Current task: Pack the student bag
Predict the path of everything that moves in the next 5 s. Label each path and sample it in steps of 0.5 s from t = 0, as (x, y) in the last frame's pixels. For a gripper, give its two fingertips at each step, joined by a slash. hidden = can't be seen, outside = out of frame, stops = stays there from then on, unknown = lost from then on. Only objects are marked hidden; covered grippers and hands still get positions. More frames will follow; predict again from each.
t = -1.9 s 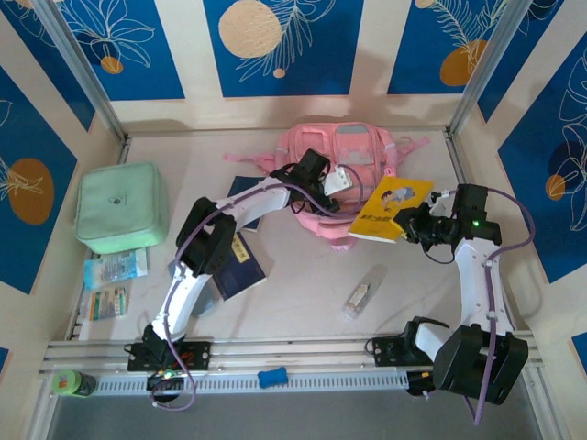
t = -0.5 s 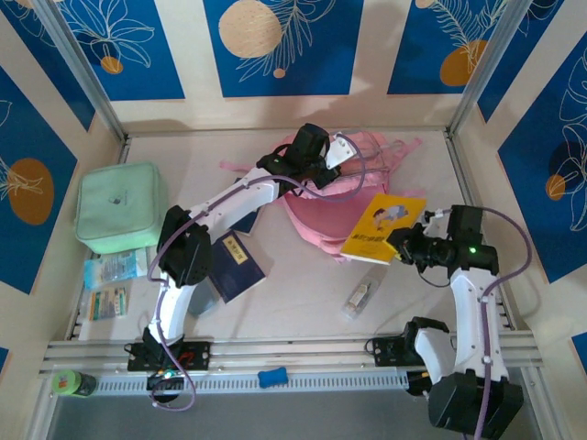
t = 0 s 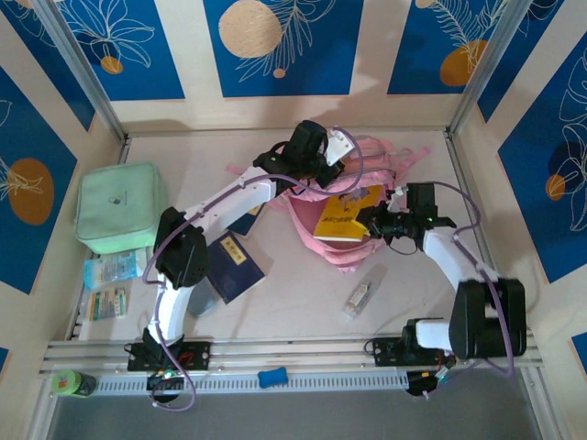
yellow book: (350, 206) (341, 190) (341, 193) (343, 188) (345, 185) (347, 185) (347, 181) (345, 183) hidden hidden hidden
robot's left gripper: (341, 163)/(342, 164) (342, 160)/(342, 161) (341, 164)/(341, 165) (340, 165)/(341, 165) (338, 163)/(339, 163) (338, 162)/(338, 163) (338, 163)/(338, 164) (337, 164)/(337, 165) (335, 170)/(340, 175) (283, 209)/(298, 213) (226, 262)/(246, 259)
robot's right gripper: (354, 220)/(356, 222) (344, 203)/(348, 208) (354, 221)/(364, 228) (345, 232)/(345, 232) (362, 214)/(362, 214) (369, 216)/(369, 217) (378, 213)/(378, 213) (378, 208)/(383, 211) (380, 208)/(389, 215) (337, 225)/(349, 229) (288, 260)/(300, 260)

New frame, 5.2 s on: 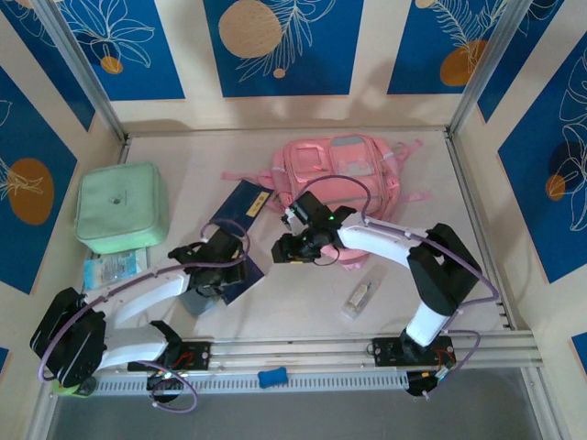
dark navy book with yellow label: (230, 267) (229, 269) (228, 269) (232, 269) (239, 265) (244, 262) (246, 262) (238, 271) stops
gray-blue pencil case: (194, 286) (180, 287) (175, 291) stops
robot's left gripper: (219, 275)/(239, 271) (205, 286)/(229, 277) (207, 285)/(227, 276) (214, 283)/(231, 277) (226, 281)/(246, 274) (226, 278)/(245, 268) (216, 281)/(233, 270) (210, 284)/(225, 272) stops
robot's right gripper: (277, 260)/(289, 260) (267, 265)/(278, 264) (254, 262)/(265, 261) (264, 282)/(271, 281) (274, 277)/(283, 276) (258, 251)/(272, 249) (257, 249)/(270, 247) (250, 272)/(263, 268) (246, 261)/(259, 258) (241, 267)/(254, 264) (239, 262)/(247, 261)

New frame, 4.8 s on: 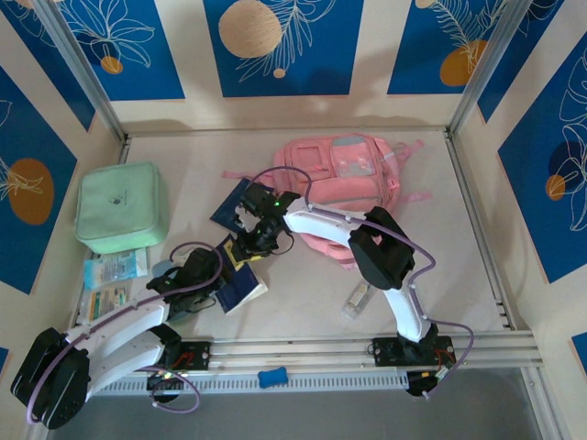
dark navy book with yellow label: (234, 273) (238, 273) (247, 274) (276, 237) (301, 207) (305, 201) (309, 195) (311, 193) (324, 194) (357, 195) (404, 203)
robot's left gripper: (209, 284)/(223, 274) (209, 285)/(223, 274) (203, 275)/(220, 262) (228, 241)/(246, 232) (276, 220)/(286, 216) (290, 209)/(292, 208) (298, 201)/(299, 201) (299, 202)/(301, 202) (298, 204)/(304, 203) (306, 207)/(320, 217) (329, 208)/(338, 226)
robot's right gripper: (238, 261)/(248, 259) (242, 264)/(245, 263) (253, 262)/(253, 262) (294, 224)/(295, 225) (319, 204)/(320, 204) (323, 202)/(323, 202) (319, 209)/(331, 221) (322, 211)/(324, 214) (328, 212)/(329, 213) (364, 211)/(365, 212) (403, 217)/(404, 219)

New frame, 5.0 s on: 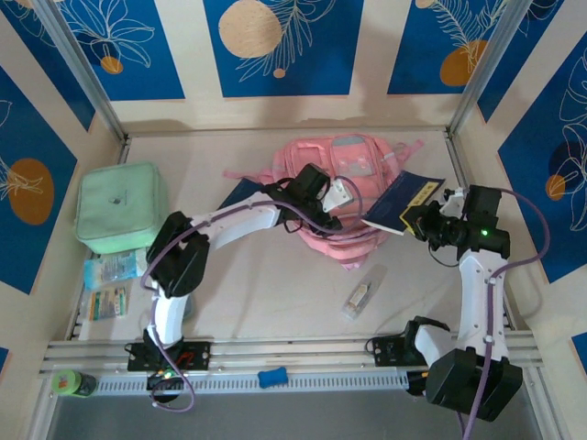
pink backpack: (338, 193) (338, 193) (337, 196) (335, 201) (332, 206) stops
dark navy book with yellow label: (404, 203) (402, 208) (400, 209) (396, 225) (353, 215) (342, 212) (341, 208) (340, 194) hidden hidden hidden
robot's left gripper: (328, 208)/(338, 226) (337, 210)/(342, 222) (337, 205)/(337, 205) (330, 176)/(330, 176) (326, 173)/(326, 173) (326, 174)/(326, 174) (326, 175)/(327, 175) (327, 175)/(327, 175) (326, 179)/(326, 180) (293, 182)/(306, 190) (217, 191)/(237, 192)
robot's right gripper: (402, 217)/(403, 218) (401, 223)/(402, 225) (398, 223)/(399, 225) (402, 238)/(404, 240) (355, 233)/(356, 234) (352, 221)/(359, 229) (345, 247)/(348, 249) (352, 226)/(353, 226) (361, 222)/(367, 224) (332, 241)/(341, 243) (276, 244)/(290, 245)

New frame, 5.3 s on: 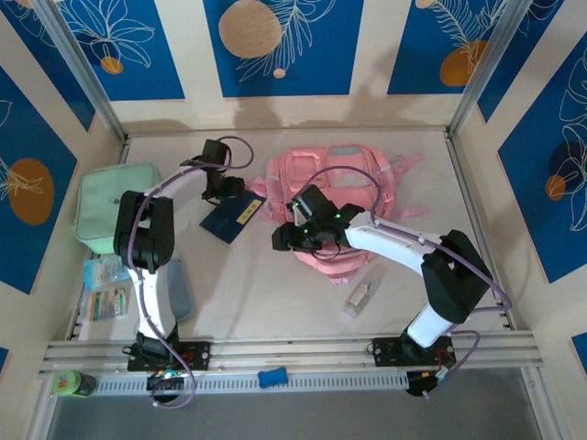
blue book with yellow label: (233, 215) (229, 223) (238, 241) (242, 249) (244, 252) (242, 255) (236, 257) (230, 258) (224, 259) (222, 260) (239, 245)
robot's left gripper: (216, 193)/(238, 193) (211, 217)/(229, 215) (213, 257)/(235, 252) (211, 258)/(235, 251) (224, 279)/(244, 273) (223, 269)/(237, 263) (221, 271)/(233, 266) (213, 276)/(226, 270) (209, 281)/(222, 274) (209, 282)/(221, 275) (203, 273)/(220, 264)
robot's right gripper: (277, 245)/(291, 245) (287, 239)/(301, 241) (280, 238)/(294, 239) (264, 245)/(279, 246) (265, 244)/(279, 246) (263, 255)/(275, 256) (254, 252)/(265, 253) (245, 253)/(255, 254) (238, 252)/(246, 253) (239, 256)/(242, 255) (242, 249)/(242, 249)

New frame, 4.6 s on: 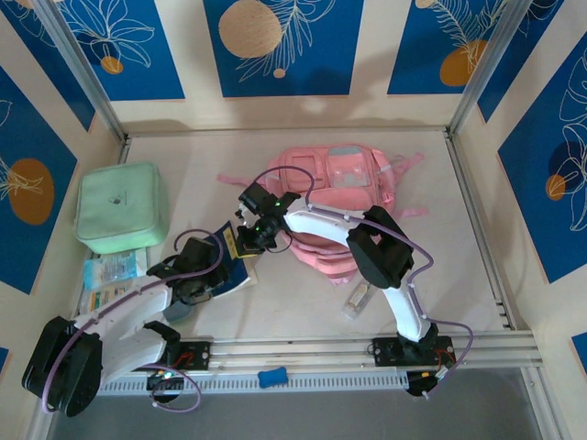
blue book with yellow label: (222, 260) (244, 241) (265, 222) (282, 206) (282, 202) (286, 197) (289, 194) (293, 191) (326, 186) (371, 200) (391, 203)
robot's left gripper: (208, 282)/(221, 275) (200, 264)/(217, 254) (210, 232)/(228, 223) (248, 215)/(259, 209) (268, 209)/(270, 208) (273, 202)/(273, 202) (275, 197)/(276, 197) (273, 202)/(275, 201) (279, 206)/(291, 211) (308, 211)/(320, 225) (330, 222)/(338, 237)
robot's right gripper: (241, 256)/(242, 256) (242, 241)/(242, 241) (276, 214)/(276, 214) (306, 209)/(306, 209) (307, 207)/(307, 207) (306, 208)/(317, 216) (305, 209)/(309, 215) (307, 214)/(307, 214) (341, 206)/(341, 206) (379, 218)/(379, 219) (395, 222)/(395, 222)

